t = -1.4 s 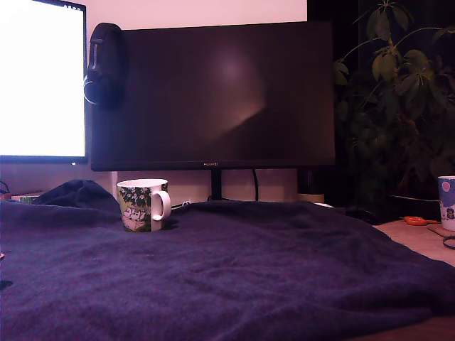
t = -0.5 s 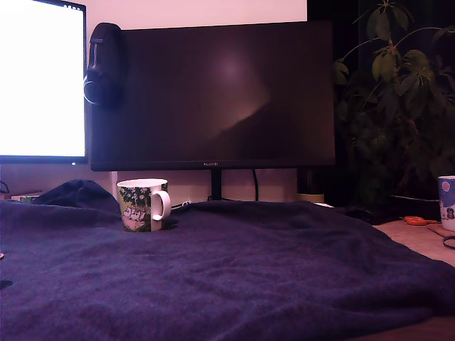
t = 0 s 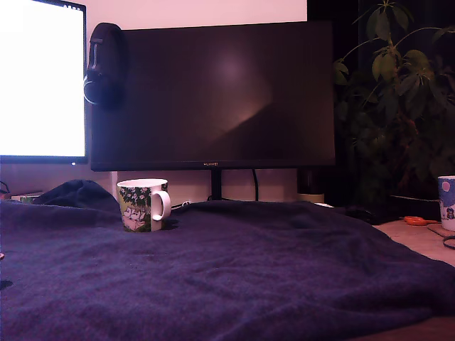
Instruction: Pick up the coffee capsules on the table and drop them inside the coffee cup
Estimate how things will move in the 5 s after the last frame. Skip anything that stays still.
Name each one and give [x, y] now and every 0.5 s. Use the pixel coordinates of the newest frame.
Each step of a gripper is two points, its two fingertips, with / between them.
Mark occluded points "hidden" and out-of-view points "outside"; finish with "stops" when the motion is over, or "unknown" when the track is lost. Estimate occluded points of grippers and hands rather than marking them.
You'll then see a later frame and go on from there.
copper coffee capsule: [1, 258] [1, 258] [1, 258] [1, 258] [1, 258] [1, 258] hidden [1, 258] [6, 240] [22, 195] [34, 150]
gripper: outside outside outside outside outside outside/[2, 231] outside/[6, 260] outside/[1, 273] outside [15, 217]/[29, 216] [34, 157]/[46, 155]

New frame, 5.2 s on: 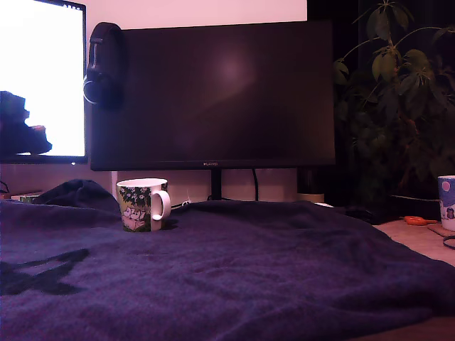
copper coffee capsule: [36, 136] [71, 122] [99, 120] [117, 137] [134, 154] [136, 162] [137, 163] hidden hidden hidden hidden
gripper: [35, 147]/[48, 145] [61, 127]/[73, 126] [108, 118]/[119, 118] [133, 138]/[142, 138] [135, 162]/[144, 161] [136, 172]/[145, 170] [137, 172]/[145, 170] [130, 174]/[153, 169] [138, 171]/[151, 168] [149, 167]/[149, 167] [150, 166]/[151, 166]

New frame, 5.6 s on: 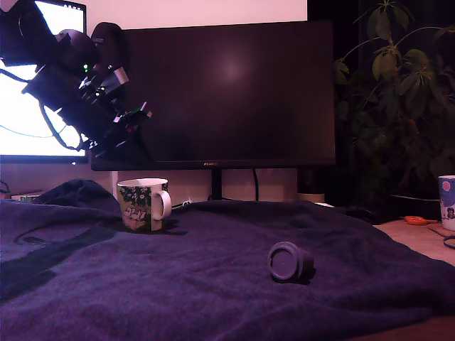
gripper: [156, 168]/[156, 168] [159, 132]/[159, 132] [160, 96]/[161, 96] [163, 90]/[163, 90] [165, 87]/[165, 87] [180, 101]/[180, 100] [196, 127]/[196, 127] [192, 132]/[200, 126] [196, 155]/[225, 138] [215, 197]/[251, 185] [249, 213]/[288, 205]

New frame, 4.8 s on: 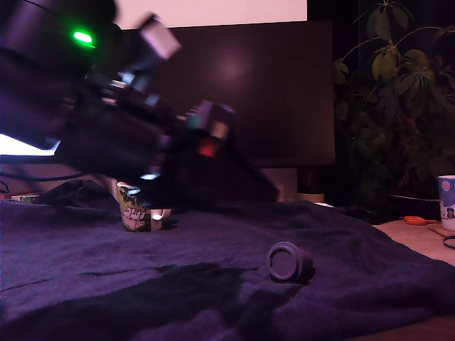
dark purple coffee capsule: [291, 262] [291, 262] [291, 262] [290, 262] [290, 262] [289, 262] [268, 242] [243, 217] [217, 192] [176, 167] [124, 161]
gripper: [237, 205]/[276, 195] [265, 223]/[305, 216] [273, 253]/[316, 250] [274, 269]/[318, 268] [279, 271]/[318, 271] [289, 270]/[312, 271] [281, 268]/[303, 268] [253, 237]/[273, 235] [223, 209]/[241, 206] [176, 177]/[192, 173] [129, 168]/[145, 165]

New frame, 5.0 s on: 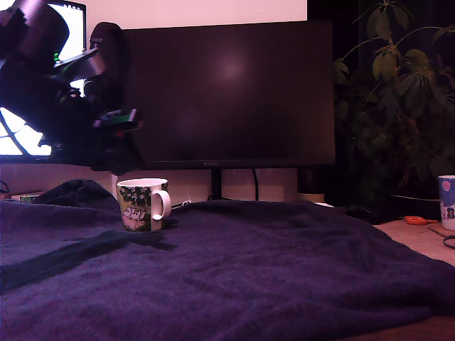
dark purple coffee capsule: [124, 161] [111, 149] [117, 121] [124, 114] [134, 130] hidden hidden hidden hidden hidden hidden
gripper: [129, 168]/[145, 165] [113, 157]/[128, 155] [120, 130]/[136, 127] [129, 112]/[143, 109] [138, 141]/[152, 139] [139, 171]/[153, 169] [131, 177]/[146, 174] [127, 176]/[151, 172] [143, 171]/[150, 170] [145, 127]/[145, 127] [131, 97]/[132, 97]

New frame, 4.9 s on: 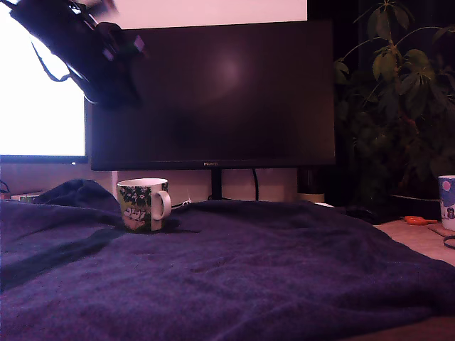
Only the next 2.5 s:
gripper: [141, 107]/[141, 107] [94, 117]/[94, 117] [57, 125]/[58, 125] [15, 145]/[15, 145] outside outside

